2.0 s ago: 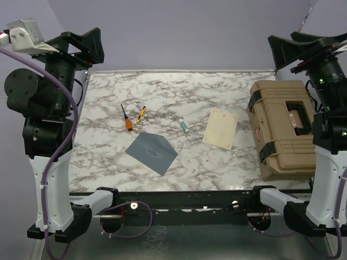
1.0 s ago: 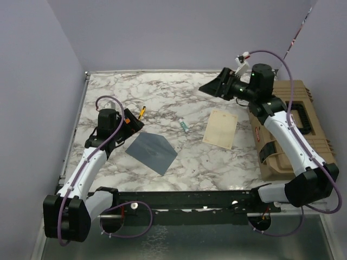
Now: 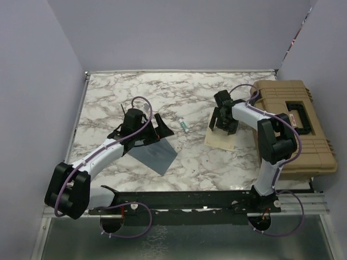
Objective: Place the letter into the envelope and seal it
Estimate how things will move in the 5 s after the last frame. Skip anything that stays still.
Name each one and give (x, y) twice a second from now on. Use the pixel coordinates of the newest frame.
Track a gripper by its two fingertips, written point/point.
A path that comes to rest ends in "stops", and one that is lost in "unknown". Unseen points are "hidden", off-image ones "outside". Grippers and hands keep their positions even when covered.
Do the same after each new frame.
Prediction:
cream paper letter: (221, 131) (219, 147) (215, 154) (213, 153) (213, 153) (213, 153) (213, 153) (212, 153) (207, 149) (199, 133) (185, 133)
robot's left gripper: (160, 139)/(173, 133) (177, 147)/(189, 142) (189, 158)/(200, 153) (191, 161)/(201, 154) (188, 161)/(196, 153) (189, 161)/(197, 152) (195, 164)/(202, 154) (196, 162)/(203, 155) (199, 152)/(199, 152) (197, 132)/(197, 132) (186, 124)/(186, 124)
robot's right gripper: (214, 130)/(228, 134) (210, 146)/(223, 152) (206, 148)/(218, 157) (202, 146)/(211, 157) (199, 141)/(207, 153) (212, 133)/(225, 140) (214, 145)/(228, 150) (212, 145)/(225, 151) (209, 145)/(222, 151) (202, 121)/(217, 118) (199, 132)/(206, 118)

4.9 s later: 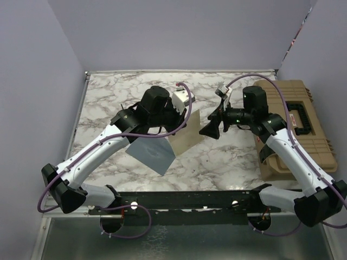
cream paper letter: (185, 133) (182, 128) (182, 127) (185, 121) (194, 104) (200, 106) (201, 126) (201, 129) (193, 117) (185, 105) (186, 105)
robot's left gripper: (187, 125)/(187, 125) (186, 118)/(186, 118) (186, 114)/(186, 114) (187, 110)/(187, 110) (178, 95)/(191, 112) (176, 85)/(193, 101) (187, 116)/(190, 123) (192, 130)/(192, 130) (185, 119)/(185, 119) (178, 103)/(178, 103) (182, 101)/(182, 101)
robot's right gripper: (200, 131)/(208, 118) (196, 137)/(199, 125) (193, 129)/(197, 116) (192, 126)/(192, 126) (203, 96)/(203, 96) (207, 98)/(207, 98) (207, 119)/(207, 119) (206, 123)/(206, 123) (208, 119)/(209, 109) (210, 100)/(219, 88) (200, 93)/(210, 87)

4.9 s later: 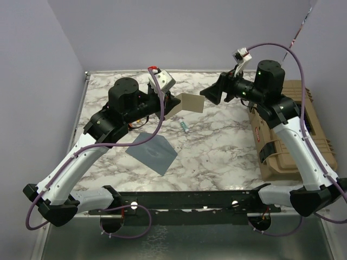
cream paper letter: (186, 105) (188, 107) (189, 109) (193, 100) (197, 88) (171, 121) (163, 137) (161, 144) (160, 146) stops
grey-blue envelope: (153, 152) (153, 152) (153, 152) (153, 152) (153, 152) (153, 152) (153, 152) (154, 152) (156, 151) (159, 151) (161, 151)
robot's left gripper: (181, 101)/(181, 101) (187, 97)/(187, 97) (196, 100)/(196, 100) (193, 97)/(196, 101) (152, 91)/(173, 96) (145, 133)/(152, 132) (136, 161)/(139, 159) (139, 162)/(142, 160) (143, 159)/(145, 158) (146, 157)/(148, 156) (147, 156)/(149, 155)
robot's right gripper: (201, 91)/(212, 85) (196, 112)/(199, 101) (197, 113)/(195, 104) (198, 110)/(198, 109) (202, 95)/(203, 95) (175, 123)/(175, 123) (168, 139)/(168, 139) (167, 145)/(167, 145) (168, 147)/(168, 147) (163, 150)/(164, 150) (162, 146)/(169, 144)

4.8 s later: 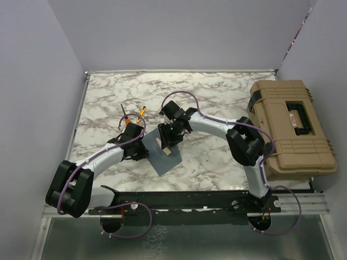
green glue stick: hidden hidden hidden hidden hidden hidden hidden (184, 126) (184, 126) (184, 124) (179, 114)
robot's left gripper: (146, 156)/(149, 155) (147, 156)/(149, 155) (148, 156)/(150, 155) (148, 156)/(150, 155) (148, 156)/(151, 154) (148, 156)/(151, 154) (145, 156)/(148, 154) (133, 146)/(147, 138) (132, 135)/(148, 127) (132, 132)/(148, 125) (153, 126)/(166, 121)
robot's right gripper: (162, 148)/(170, 146) (161, 146)/(168, 145) (160, 148)/(168, 147) (158, 150)/(165, 149) (157, 143)/(164, 142) (154, 145)/(160, 144) (156, 138)/(163, 137) (180, 117)/(191, 116) (179, 122)/(187, 118) (179, 121)/(182, 120) (175, 98)/(178, 98)

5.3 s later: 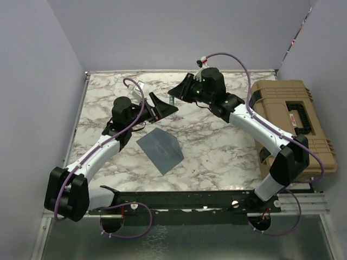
green glue stick: (172, 101) (169, 101) (168, 106) (167, 110) (166, 112) (166, 113) (167, 114) (165, 118) (164, 120) (164, 118) (164, 113)
robot's left gripper: (170, 112)/(177, 108) (175, 108)/(175, 107) (173, 112)/(174, 112) (171, 115)/(171, 115) (170, 115)/(171, 116) (170, 116)/(171, 117) (170, 118)/(170, 118) (168, 121)/(168, 121) (166, 127)/(167, 128) (166, 118)/(167, 119) (168, 116)/(168, 116)
robot's right gripper: (170, 92)/(172, 93) (166, 93)/(168, 94) (167, 95)/(175, 96) (169, 105)/(174, 105) (167, 107)/(170, 107) (166, 108)/(171, 107) (168, 108)/(170, 108) (176, 99)/(177, 99) (196, 84)/(197, 84) (208, 130)/(210, 129) (210, 129)/(212, 129)

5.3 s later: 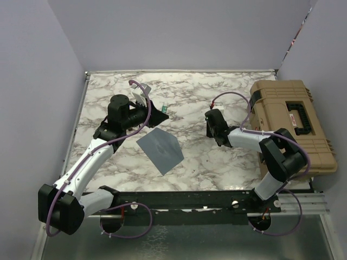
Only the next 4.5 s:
green glue stick: (164, 109) (163, 108) (166, 104) (167, 102) (168, 104) (169, 104) (170, 106) (168, 110) (163, 99) (161, 93)
robot's left gripper: (167, 115)/(168, 115) (166, 114)/(167, 114) (170, 111)/(170, 111) (172, 107)/(172, 108) (173, 107)/(173, 108) (174, 108)/(174, 108) (173, 107)/(176, 111) (174, 108)/(175, 109) (168, 95)/(168, 95) (164, 89)/(164, 88)
robot's right gripper: (209, 129)/(211, 129) (207, 131)/(216, 131) (198, 104)/(209, 102) (178, 92)/(183, 88) (171, 98)/(173, 95) (167, 98)/(168, 96) (167, 98)/(167, 97) (167, 103)/(167, 102) (167, 103)/(172, 99) (161, 102)/(163, 101)

